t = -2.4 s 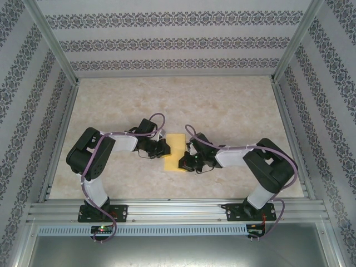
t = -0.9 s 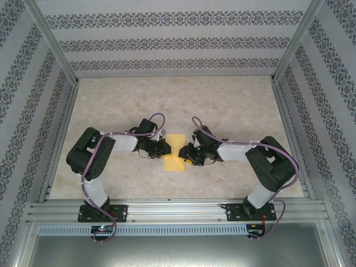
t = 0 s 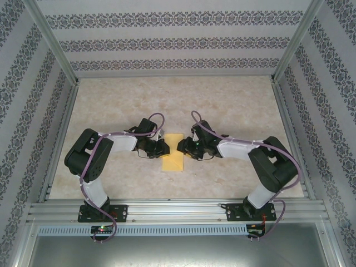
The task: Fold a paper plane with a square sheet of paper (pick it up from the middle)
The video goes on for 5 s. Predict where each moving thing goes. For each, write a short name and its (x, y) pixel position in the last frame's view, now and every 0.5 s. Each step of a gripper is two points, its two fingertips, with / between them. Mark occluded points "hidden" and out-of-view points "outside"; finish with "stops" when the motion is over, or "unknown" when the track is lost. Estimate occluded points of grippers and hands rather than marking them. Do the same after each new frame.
yellow paper sheet: (173, 152) (173, 152) (173, 152) (171, 151) (170, 150) (169, 150) (169, 150) (169, 150) (180, 136) (215, 131) (210, 158)
robot's left gripper: (168, 155)/(170, 154) (168, 155)/(170, 154) (168, 155)/(170, 154) (167, 154)/(170, 153) (166, 149)/(169, 148) (165, 153)/(169, 152) (165, 153)/(168, 152) (165, 151)/(168, 150) (156, 141)/(160, 139) (139, 137)/(145, 135) (114, 142)/(122, 137)
robot's right gripper: (178, 150)/(184, 153) (181, 158)/(186, 161) (176, 157)/(181, 161) (176, 157)/(180, 160) (175, 156)/(178, 159) (177, 159)/(179, 160) (174, 156)/(177, 158) (177, 158)/(178, 159) (185, 144)/(186, 144) (216, 139)/(218, 139) (168, 165)/(176, 160)

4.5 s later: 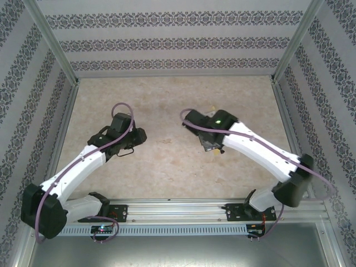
yellow paper sheet: (215, 131) (210, 158) (210, 158) (210, 158) (207, 157) (211, 147) (203, 146) (185, 160) stops
robot's left gripper: (138, 137)/(144, 135) (114, 142)/(122, 137) (135, 144)/(143, 140) (149, 147)/(156, 143) (149, 146)/(157, 143) (148, 146)/(157, 142) (131, 141)/(141, 137) (124, 143)/(133, 138) (161, 144)/(166, 142) (179, 151)/(181, 150) (177, 153)/(179, 152)
robot's right gripper: (216, 140)/(218, 139) (167, 165)/(175, 160) (205, 153)/(220, 155) (199, 162)/(214, 162) (203, 161)/(208, 161) (209, 153)/(210, 153) (200, 147)/(203, 146) (171, 155)/(176, 155) (176, 161)/(178, 161) (177, 165)/(179, 166) (176, 168)/(178, 169)

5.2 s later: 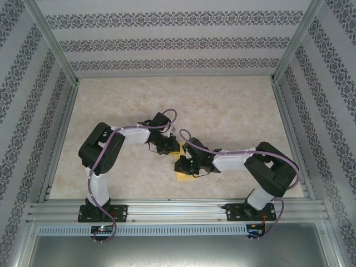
yellow paper sheet: (186, 161) (186, 161) (186, 162) (185, 162) (184, 162) (184, 161) (184, 161) (184, 161) (183, 161) (180, 159) (176, 154)
robot's left gripper: (177, 153)/(179, 152) (178, 153)/(180, 153) (177, 153)/(179, 153) (177, 153)/(179, 153) (174, 138)/(180, 137) (164, 144)/(170, 143) (176, 148)/(180, 148) (179, 148)/(183, 147) (181, 146)/(185, 146) (182, 143)/(186, 142) (167, 140)/(171, 140)
robot's right gripper: (175, 170)/(177, 170) (174, 168)/(176, 168) (172, 171)/(174, 171) (172, 177)/(174, 177) (204, 170)/(210, 172) (206, 173)/(214, 177) (193, 161)/(200, 164) (191, 163)/(197, 166) (189, 162)/(195, 165) (187, 157)/(190, 160) (183, 152)/(186, 154)

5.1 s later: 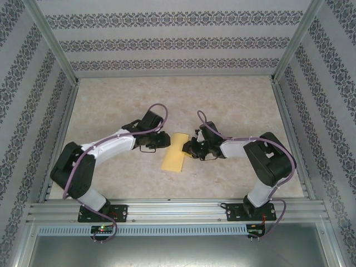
robot's left gripper: (164, 143)/(169, 143) (160, 140)/(165, 139) (159, 140)/(166, 140) (159, 143)/(165, 143) (164, 147)/(172, 149) (175, 161)/(184, 169) (174, 161)/(183, 170) (176, 162)/(180, 166) (178, 164)/(178, 164) stops
robot's right gripper: (182, 151)/(184, 152) (180, 146)/(184, 149) (177, 140)/(179, 141) (175, 140)/(176, 140) (178, 141)/(181, 143) (177, 141)/(180, 143) (176, 141)/(179, 143) (177, 142)/(180, 144) (181, 141)/(185, 144) (185, 135)/(187, 135) (177, 140)/(179, 141)

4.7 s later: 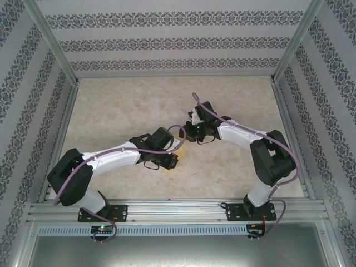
robot's left gripper: (175, 164)/(176, 164) (175, 164)/(176, 164) (175, 162)/(175, 163) (173, 160)/(173, 161) (171, 158)/(171, 159) (169, 159)/(169, 159) (168, 158)/(169, 159) stops
robot's right gripper: (179, 136)/(181, 137) (178, 143)/(179, 144) (180, 146)/(182, 147) stops

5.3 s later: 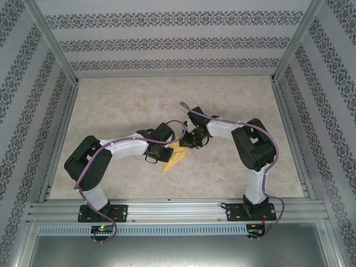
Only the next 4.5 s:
robot's left gripper: (166, 157)/(167, 158) (166, 158)/(167, 159) (172, 157)/(172, 158) (173, 157)/(174, 157) (174, 157)/(175, 157) stops
robot's right gripper: (181, 146)/(182, 147) (181, 143)/(183, 144) (190, 144)/(191, 144) (189, 138)/(189, 138) (186, 141)/(186, 142) stops

